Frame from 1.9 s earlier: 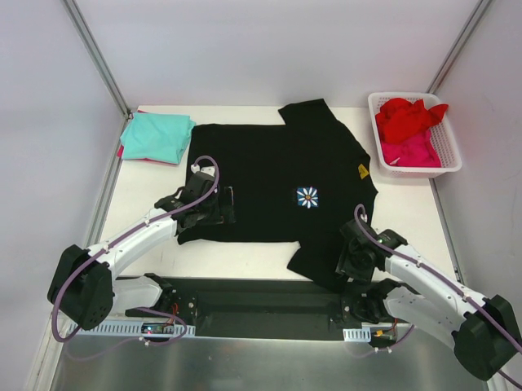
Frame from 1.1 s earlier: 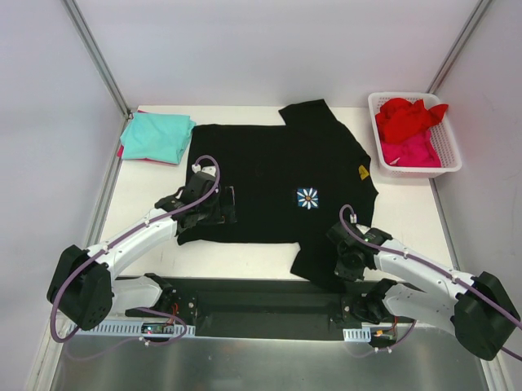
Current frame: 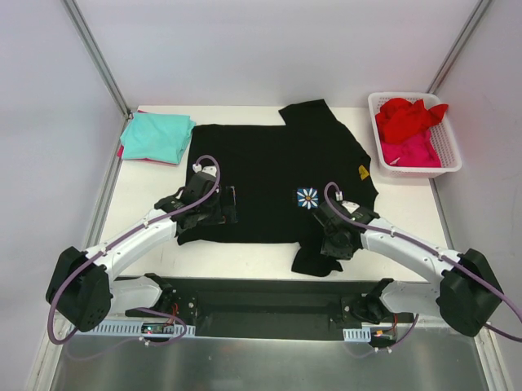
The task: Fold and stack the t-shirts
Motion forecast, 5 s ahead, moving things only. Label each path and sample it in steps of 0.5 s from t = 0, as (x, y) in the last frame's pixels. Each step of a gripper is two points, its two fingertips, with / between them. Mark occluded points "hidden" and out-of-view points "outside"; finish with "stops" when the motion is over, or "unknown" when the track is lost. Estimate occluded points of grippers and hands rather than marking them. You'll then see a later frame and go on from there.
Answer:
robot's left gripper: (209, 217)/(237, 216) (209, 217)/(237, 216) (210, 218)/(238, 217) (210, 218)/(238, 217) (210, 218)/(238, 217) (211, 216)/(239, 215) (217, 195)/(240, 189) (223, 177)/(243, 170) (216, 180)/(235, 171) (210, 184)/(230, 175) (205, 185)/(225, 175)
robot's right gripper: (327, 255)/(336, 257) (333, 257)/(344, 259) (334, 269)/(343, 271) (340, 279)/(350, 282) (340, 284)/(349, 287) (321, 264)/(330, 266) (322, 236)/(331, 237) (332, 239)/(341, 241) (335, 241)/(344, 243) (335, 242)/(345, 244) (339, 244)/(348, 246)

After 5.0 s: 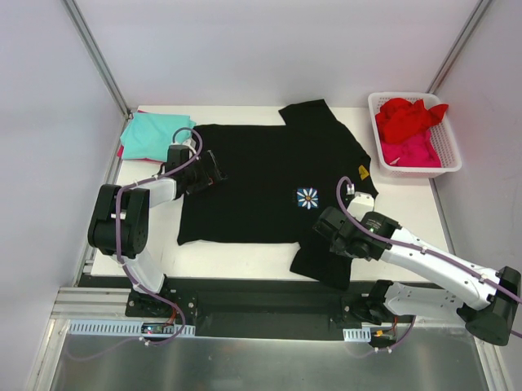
black t-shirt with daisy print: (287, 187) (286, 187) (285, 187) (285, 187) (285, 187) (285, 187) (281, 188) (271, 189) stops
robot's left gripper: (204, 185)/(225, 175) (194, 184)/(215, 174) (190, 183)/(210, 173) (192, 168)/(214, 158) (220, 171)/(242, 165) (215, 175)/(238, 169) (210, 175)/(233, 169) (196, 174)/(217, 165) (209, 165)/(233, 160) (215, 181)/(240, 179) (216, 182)/(241, 181)
robot's right gripper: (339, 244)/(348, 246) (343, 246)/(353, 248) (347, 248)/(356, 250) (349, 249)/(358, 251) (348, 251)/(358, 253) (348, 251)/(358, 253) (349, 250)/(359, 252) (350, 251)/(359, 253) (329, 257)/(340, 259) (322, 271)/(332, 273) (324, 290)/(334, 292)

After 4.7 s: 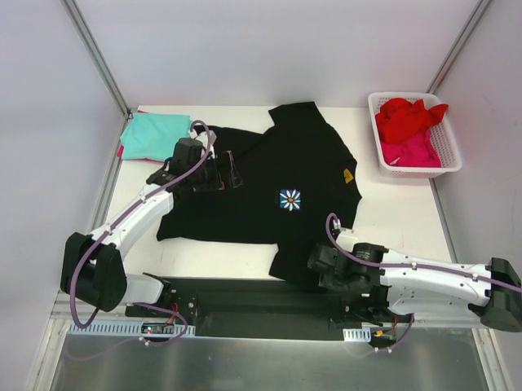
robot's left gripper: (216, 182)/(241, 181) (216, 186)/(241, 184) (215, 186)/(240, 185) (213, 187)/(238, 186) (213, 186)/(238, 186) (213, 188)/(238, 187) (210, 215)/(235, 212) (189, 222)/(216, 216) (172, 225)/(197, 212) (163, 234)/(188, 218) (166, 235)/(191, 220)
robot's right gripper: (322, 282)/(332, 284) (326, 287)/(336, 289) (324, 287)/(333, 288) (319, 287)/(326, 288) (322, 287)/(322, 287) (314, 275)/(314, 275) (323, 262)/(323, 262) (328, 261)/(328, 261) (328, 263)/(328, 263) (321, 268)/(321, 268) (318, 269)/(318, 269)

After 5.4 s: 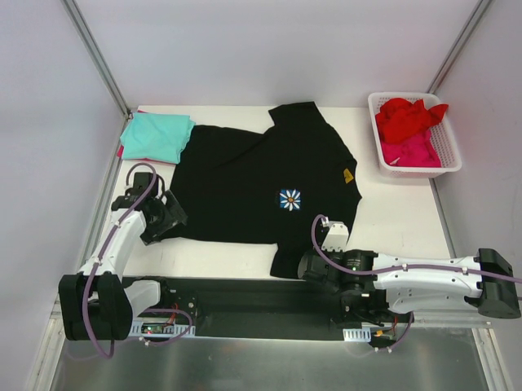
black t-shirt with daisy print: (271, 189) (271, 189) (271, 189) (271, 189) (271, 189) (271, 189) (271, 189) (271, 189) (271, 184) (271, 178) (272, 173)
robot's left gripper: (159, 239)/(184, 223) (156, 242)/(178, 225) (158, 240)/(171, 228) (159, 242)/(172, 230) (163, 239)/(169, 233) (159, 241)/(167, 232) (156, 241)/(162, 233) (160, 236)/(160, 235) (161, 220)/(162, 220) (158, 208)/(158, 207) (164, 205)/(165, 204)
robot's right gripper: (317, 268)/(317, 268) (318, 268)/(318, 268) (318, 268)/(318, 268) (318, 268)/(318, 268) (318, 268)/(318, 268) (318, 267)/(318, 267) (320, 268)/(320, 268) (320, 268)/(320, 268) (343, 237)/(343, 237) (358, 207)/(358, 207) (362, 207)/(362, 207)

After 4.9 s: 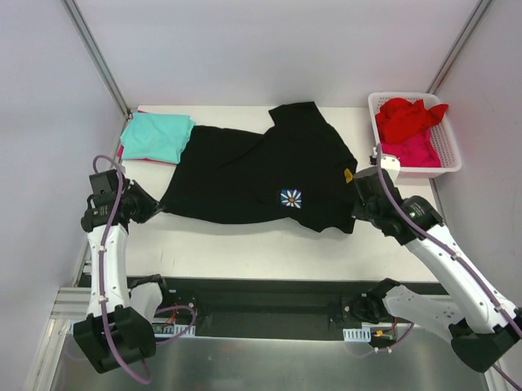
black t-shirt with daisy print: (272, 173) (275, 176) (278, 181) (277, 188) (277, 188) (277, 185) (277, 184) (277, 183) stops
robot's left gripper: (163, 205)/(163, 205) (167, 197)/(168, 197) (167, 203)/(168, 203) (179, 212)/(180, 212) (174, 214)/(175, 214) (174, 216)/(175, 216) (174, 217)/(174, 217) (171, 213)/(172, 213) (174, 205)/(175, 205) (177, 194)/(178, 194) (179, 194)/(180, 193)
robot's right gripper: (360, 206)/(360, 206) (367, 207)/(367, 207) (372, 229)/(372, 229) (363, 243)/(363, 243) (364, 236)/(364, 236) (369, 225)/(369, 225) (374, 224)/(374, 224) (375, 219)/(375, 219) (370, 203)/(370, 203) (367, 198)/(367, 198) (363, 191)/(363, 191)

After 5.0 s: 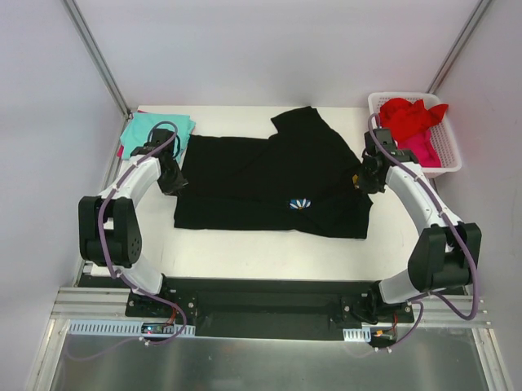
robot's left gripper: (179, 194)/(180, 193) (178, 192)/(179, 191) (178, 189)/(179, 189) (180, 189)/(181, 188) (170, 187)/(196, 177) (180, 209)/(207, 201) (181, 216)/(207, 208) (181, 220)/(206, 211) stops
robot's right gripper: (364, 191)/(364, 191) (366, 188)/(366, 188) (366, 186)/(366, 186) (363, 184)/(363, 184) (358, 181)/(367, 184) (355, 202)/(364, 206) (354, 212)/(361, 214) (356, 212)/(362, 214) (356, 221)/(360, 223) (362, 227)/(364, 228) (367, 227)/(367, 227)

